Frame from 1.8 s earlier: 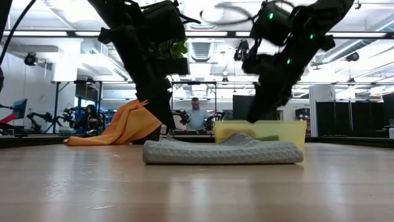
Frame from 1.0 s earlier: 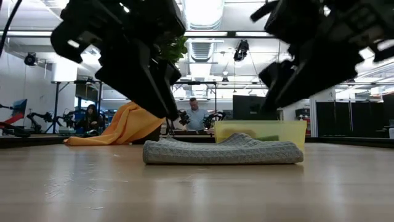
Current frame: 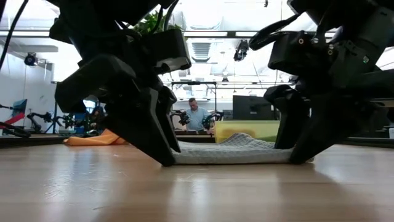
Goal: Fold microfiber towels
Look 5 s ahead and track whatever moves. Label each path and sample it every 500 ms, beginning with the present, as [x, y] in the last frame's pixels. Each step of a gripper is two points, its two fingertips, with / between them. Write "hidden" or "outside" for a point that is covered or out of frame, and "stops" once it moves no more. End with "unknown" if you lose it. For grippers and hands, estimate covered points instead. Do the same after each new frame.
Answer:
grey waffle towel: [229, 150] [235, 144] [241, 138] [239, 135] [233, 131] [232, 131] [230, 136] [221, 136] [217, 138] [216, 141] [218, 141]
robot's left gripper: [171, 171]/[165, 177] [168, 149]/[167, 149] [169, 114]/[169, 114] [179, 116]/[179, 116] [173, 99]/[173, 99] [190, 110]/[190, 110] [194, 129]/[194, 129] [192, 126]/[193, 126] [187, 122]/[190, 126] [200, 124]/[199, 128] [200, 131]/[199, 135]
robot's right gripper: [293, 169]/[279, 162] [296, 149]/[295, 149] [316, 112]/[315, 113] [289, 129]/[289, 129] [292, 96]/[292, 97] [267, 113]/[267, 113] [266, 127]/[266, 127] [261, 128]/[263, 130] [243, 113]/[246, 115] [228, 120]/[232, 122] [221, 134]/[228, 135]

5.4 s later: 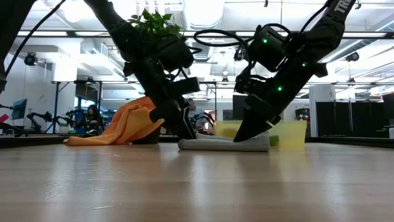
grey waffle towel: [224, 142] [229, 143] [233, 144] [234, 144] [233, 144] [232, 144] [231, 144] [230, 144] [227, 142] [225, 136] [224, 127]
robot's left gripper: [193, 138]/[191, 142] [190, 143]/[193, 143] [192, 144]/[206, 136] [202, 111]/[216, 101] [182, 141]/[190, 141] [183, 151]/[187, 151] [183, 151]/[187, 152] [183, 152]/[187, 152] [196, 116]/[200, 116] [207, 108]/[212, 99] [206, 115]/[207, 104]
robot's right gripper: [236, 143]/[242, 142] [242, 90]/[249, 105] [294, 76]/[310, 102] [291, 122]/[313, 143] [274, 130]/[294, 149] [265, 133]/[284, 151] [260, 132]/[280, 149] [267, 136]/[277, 145] [269, 137]/[270, 138] [261, 121]/[261, 122] [248, 99]/[248, 100]

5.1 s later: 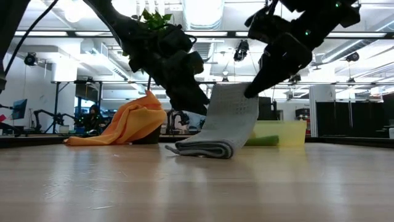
grey waffle towel: [224, 125] [221, 121] [220, 117] [218, 119] [215, 126] [218, 130] [228, 134] [234, 140] [235, 143] stops
robot's left gripper: [208, 113]/[208, 103] [214, 100]/[209, 85] [216, 91]/[215, 91] [213, 95]/[213, 95] [211, 101]/[211, 101] [213, 113]/[213, 113] [233, 128]/[233, 128] [239, 119]/[241, 119] [216, 112]/[223, 114] [214, 125]/[215, 125] [225, 138]/[225, 138]
robot's right gripper: [247, 96]/[247, 96] [239, 84]/[239, 84] [239, 84]/[239, 84] [245, 78]/[246, 80] [247, 78]/[254, 91] [244, 90]/[251, 100] [264, 103]/[272, 112] [283, 116]/[298, 125] [255, 103]/[267, 114] [282, 122]/[294, 133] [272, 130]/[293, 150]

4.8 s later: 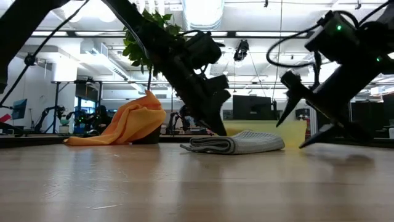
grey waffle towel: [235, 143] [236, 143] [237, 143] [238, 144] [238, 144] [238, 144] [238, 144] [236, 144] [238, 144] [243, 142] [249, 120]
robot's left gripper: [223, 135]/[223, 135] [224, 146]/[224, 146] [224, 146]/[225, 146] [224, 147]/[224, 147] [222, 146]/[222, 146] [227, 135]/[227, 135] [221, 173]/[221, 173] [222, 174]/[222, 174] [228, 161]/[228, 161] [215, 113]/[220, 108] [205, 107]/[212, 100]
robot's right gripper: [277, 127]/[298, 146] [265, 134]/[286, 154] [264, 139]/[283, 156] [273, 141]/[296, 159] [272, 144]/[295, 161] [272, 144]/[294, 161] [267, 142]/[288, 158] [254, 146]/[273, 160] [265, 152]/[267, 153] [263, 146]/[264, 146] [251, 106]/[251, 106]

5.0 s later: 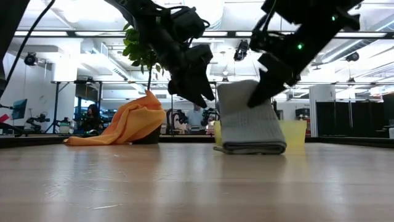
grey waffle towel: [249, 120] [244, 87] [239, 79] [218, 95] [226, 110] [231, 116] [235, 120] [235, 121] stops
robot's left gripper: [205, 107]/[212, 100] [182, 87]/[184, 81] [179, 82]/[184, 73] [181, 81]/[186, 71] stops
robot's right gripper: [251, 106]/[251, 106] [248, 63]/[248, 63] [245, 58]/[245, 58] [219, 82]/[219, 82] [229, 102]/[229, 102] [237, 112]/[237, 112] [237, 117]/[237, 117] [232, 125]/[233, 126] [238, 115]/[241, 118] [229, 111]/[229, 111] [236, 122]/[236, 122]

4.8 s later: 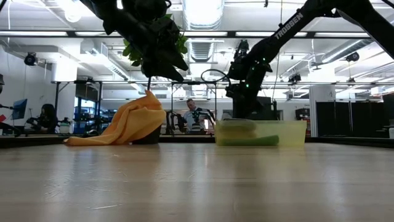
orange microfiber towel: [127, 124] [127, 124] [127, 124] [127, 124] [127, 124] [127, 124] [127, 124] [126, 121] [121, 112] [145, 98] [156, 100]
robot's left gripper: [182, 80]/[186, 70] [182, 80]/[186, 70] [179, 84]/[183, 74] [180, 71]/[182, 61] [121, 60]/[120, 55] [132, 91]/[136, 94] [138, 102]/[144, 107] [141, 100]/[145, 102] [150, 65]/[150, 65] outside outside
robot's right gripper: [237, 122]/[237, 122] [232, 115]/[232, 115] [222, 123]/[222, 123] [227, 89]/[227, 89] [250, 40]/[250, 40] [261, 20]/[261, 20] outside outside outside outside outside

